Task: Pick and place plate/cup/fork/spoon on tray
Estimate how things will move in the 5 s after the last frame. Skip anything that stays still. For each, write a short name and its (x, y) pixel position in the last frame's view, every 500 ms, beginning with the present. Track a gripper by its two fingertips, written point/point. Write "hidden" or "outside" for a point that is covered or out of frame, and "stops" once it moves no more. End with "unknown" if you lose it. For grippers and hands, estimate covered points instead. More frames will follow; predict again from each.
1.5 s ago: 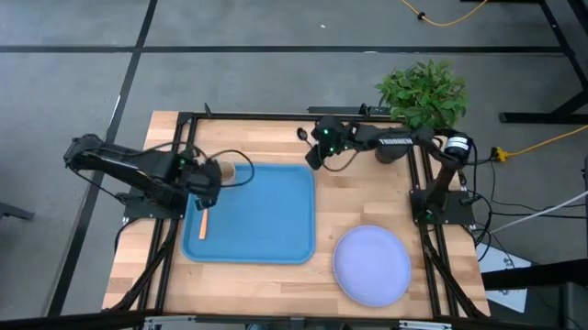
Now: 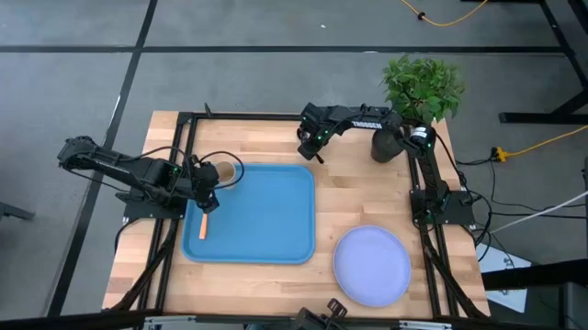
metal spoon: (311, 147) (311, 147) (311, 147) (311, 147) (309, 149) (300, 164) (285, 186) (265, 214) (247, 213) (231, 216) (235, 218)
robot's left gripper: (219, 182)/(219, 182) (219, 182)/(219, 182) (219, 182)/(219, 182) (219, 182)/(219, 182) (219, 182)/(220, 182) (219, 183)/(219, 183) (219, 187)/(219, 187) (216, 206)/(216, 206) (204, 239)/(204, 239) stops
robot's right gripper: (311, 147)/(313, 145) (310, 149)/(312, 147) (311, 150)/(313, 148) (314, 155)/(316, 153) (315, 155)/(315, 155) (304, 152)/(304, 152) (289, 186)/(289, 186) (267, 219)/(267, 219) (250, 220)/(250, 220) (235, 223)/(235, 223) (236, 222)/(237, 222)

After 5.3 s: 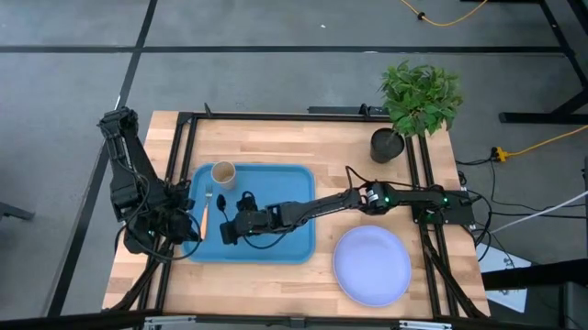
metal spoon: (227, 218) (227, 219) (223, 218) (229, 218) (238, 219) stops
robot's left gripper: (202, 241)/(202, 241) (202, 241)/(202, 241) (202, 241)/(202, 241) (202, 241)/(202, 241) (202, 241)/(202, 242) (202, 241)/(201, 242) (202, 241)/(202, 241) (202, 241)/(201, 243) (207, 236)/(207, 236) (209, 232)/(209, 233) (210, 231)/(210, 231)
robot's right gripper: (229, 225)/(230, 225) (230, 225)/(231, 225) (223, 224)/(224, 223) (236, 224)/(237, 224) (234, 225)/(239, 223) (218, 252)/(221, 247) (271, 281)/(271, 273) (289, 271)/(289, 263) (320, 232)/(321, 224) (355, 189)/(360, 183) (351, 205)/(355, 203)

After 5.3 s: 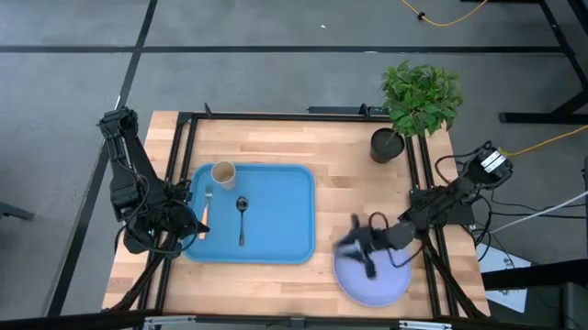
robot's left gripper: (210, 230)/(210, 231) (214, 222)/(214, 223) (216, 210)/(216, 211) (231, 199)/(231, 199) (242, 199)/(242, 199) (263, 196)/(263, 196) (249, 192)/(249, 193) (249, 192)/(249, 192) (244, 218)/(244, 218) (246, 224)/(247, 224) (247, 226)/(248, 226)
robot's right gripper: (335, 256)/(333, 249) (345, 250)/(342, 243) (355, 223)/(353, 216) (357, 214)/(356, 207) stops

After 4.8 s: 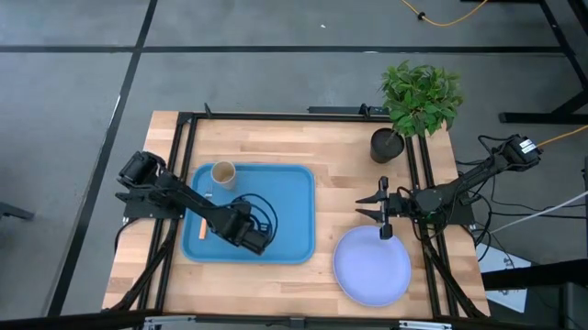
metal spoon: (242, 221) (242, 221) (242, 221) (242, 221) (242, 221) (242, 221) (242, 221) (242, 221) (242, 221) (241, 222) (233, 230)
robot's left gripper: (247, 226)/(248, 227) (248, 223)/(249, 223) (245, 234)/(247, 235) (244, 232)/(251, 234) (247, 232)/(254, 234) (249, 223)/(256, 225) (242, 219)/(249, 220) (237, 220)/(244, 220) (237, 221)/(244, 222) (243, 223)/(244, 223) (233, 232)/(233, 232)

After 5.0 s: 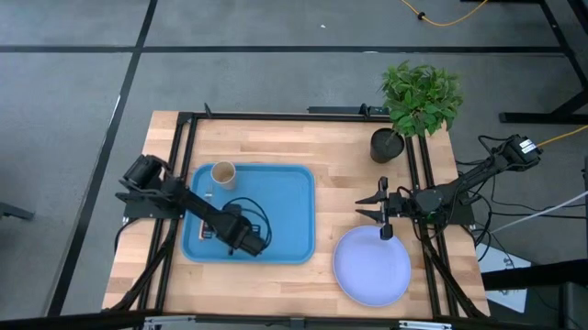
metal spoon: (233, 230) hidden hidden hidden (217, 222) stops
robot's left gripper: (233, 232)/(233, 232) (215, 228)/(215, 228) (213, 220)/(213, 220) (215, 217)/(215, 217) (235, 209)/(235, 209) (234, 209)/(234, 209) (226, 205)/(226, 205) (233, 204)/(233, 204) (225, 204)/(225, 204) (229, 205)/(229, 205) (227, 231)/(227, 231)

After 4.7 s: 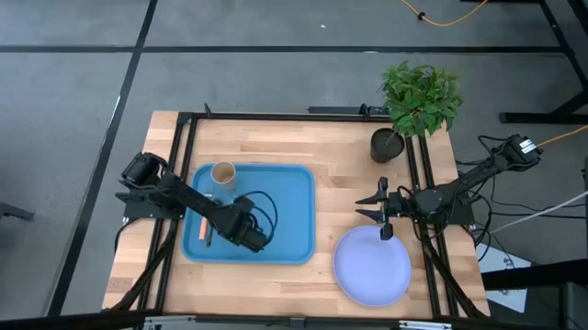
robot's left gripper: (237, 214)/(237, 214) (205, 225)/(205, 225) (206, 225)/(206, 225) (204, 227)/(204, 227) (204, 229)/(204, 229) (203, 236)/(203, 236) (202, 232)/(202, 232) (208, 215)/(208, 215) (213, 205)/(213, 205) (216, 197)/(216, 197) (214, 198)/(214, 198)

